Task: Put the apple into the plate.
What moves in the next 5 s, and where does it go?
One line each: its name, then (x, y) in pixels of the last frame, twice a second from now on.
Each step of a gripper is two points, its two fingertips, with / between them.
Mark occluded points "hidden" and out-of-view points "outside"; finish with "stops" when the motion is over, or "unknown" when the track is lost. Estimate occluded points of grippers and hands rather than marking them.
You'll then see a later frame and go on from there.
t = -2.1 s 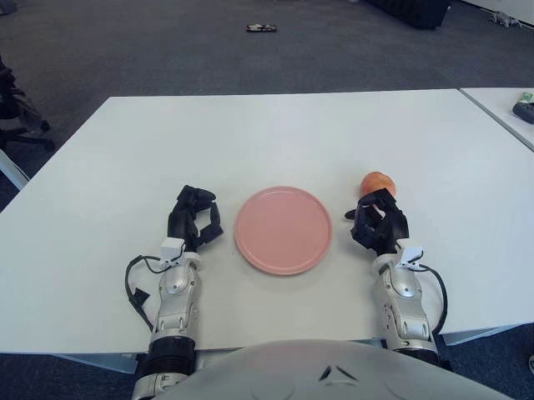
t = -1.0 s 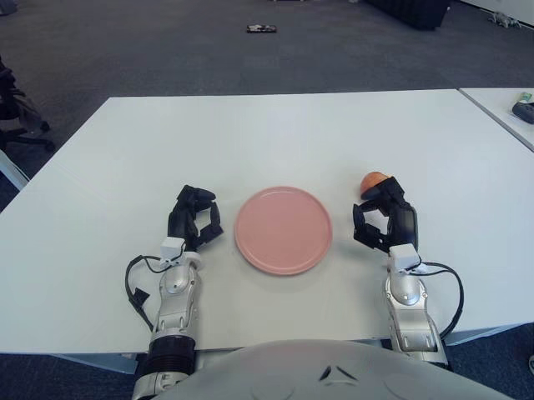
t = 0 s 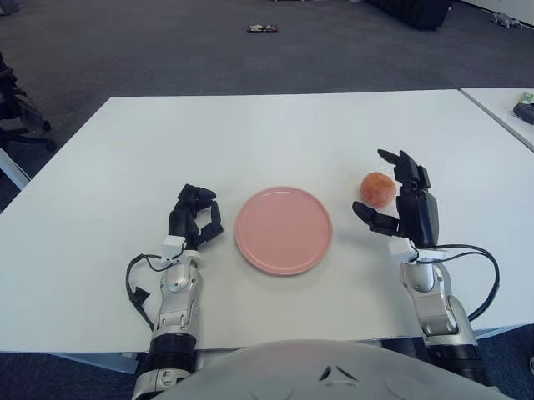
red apple: (378, 189) (378, 189) (378, 189) (378, 189) (378, 188) (378, 182) (381, 179) (384, 178) (387, 179) (389, 180) (391, 180)
right gripper: (353, 202)/(378, 150) (361, 188)/(398, 121) (356, 190)/(390, 123) (354, 198)/(378, 138) (352, 204)/(368, 149) (352, 196)/(369, 148) (356, 190)/(375, 146) (360, 189)/(380, 146) (365, 190)/(383, 149) (372, 190)/(386, 157) (376, 190)/(388, 162)

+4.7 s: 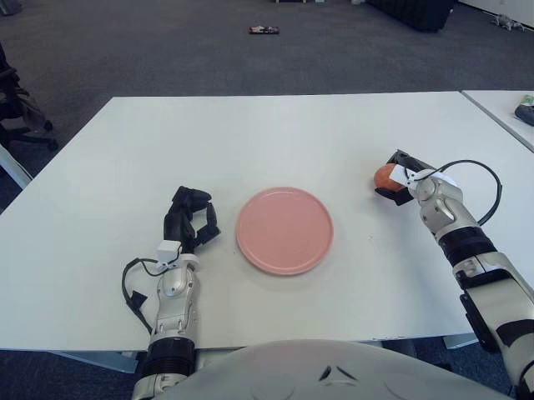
red apple: (390, 180) (392, 180) (394, 180) (394, 179) (391, 174) (378, 157) (351, 151) (321, 176) (305, 207) (298, 228) (302, 238)
right gripper: (375, 190)/(387, 162) (377, 190)/(389, 162) (379, 190)/(390, 163) (378, 187)/(392, 162) (374, 181)/(391, 156) (364, 166)/(379, 137) (340, 168)/(348, 127) (315, 201)/(309, 151) (306, 235)/(285, 188) (304, 256)/(273, 215) (309, 265)/(279, 224)

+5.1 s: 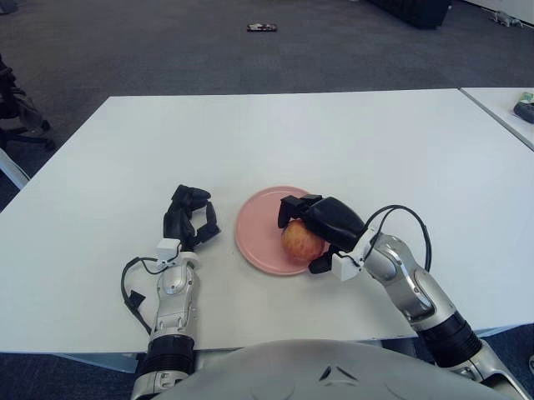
red apple: (303, 240) (294, 230) (293, 212) (285, 212) (295, 219) (296, 218) (288, 213) (291, 208) stops
right gripper: (310, 267)/(280, 226) (298, 257)/(274, 210) (294, 252)/(269, 199) (293, 254)/(265, 188) (293, 241)/(274, 168) (314, 195)/(313, 139) (354, 176)/(358, 145) (364, 175)/(370, 162) (357, 179)/(363, 173) (349, 187)/(352, 184) (347, 197)/(347, 193)

